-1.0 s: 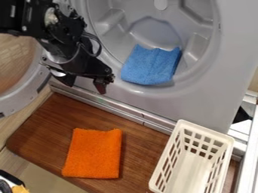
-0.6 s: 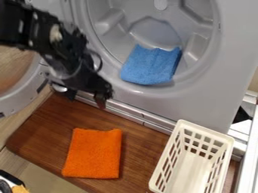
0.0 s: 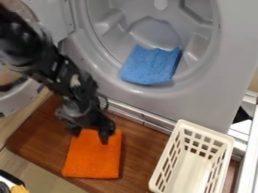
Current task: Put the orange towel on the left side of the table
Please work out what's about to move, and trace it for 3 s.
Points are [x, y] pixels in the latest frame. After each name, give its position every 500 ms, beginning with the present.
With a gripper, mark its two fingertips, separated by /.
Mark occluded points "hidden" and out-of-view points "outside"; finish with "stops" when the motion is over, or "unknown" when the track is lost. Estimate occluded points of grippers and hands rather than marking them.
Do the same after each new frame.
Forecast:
orange towel: [94, 154] [94, 154] [91, 153] [79, 142] [70, 133] [66, 131] [66, 132]
black robot gripper: [76, 137]/[105, 144] [79, 150]/[106, 158] [73, 152]/[98, 159] [61, 144]/[86, 148] [51, 136]/[75, 138] [47, 134]/[73, 136] [50, 133]/[76, 135]

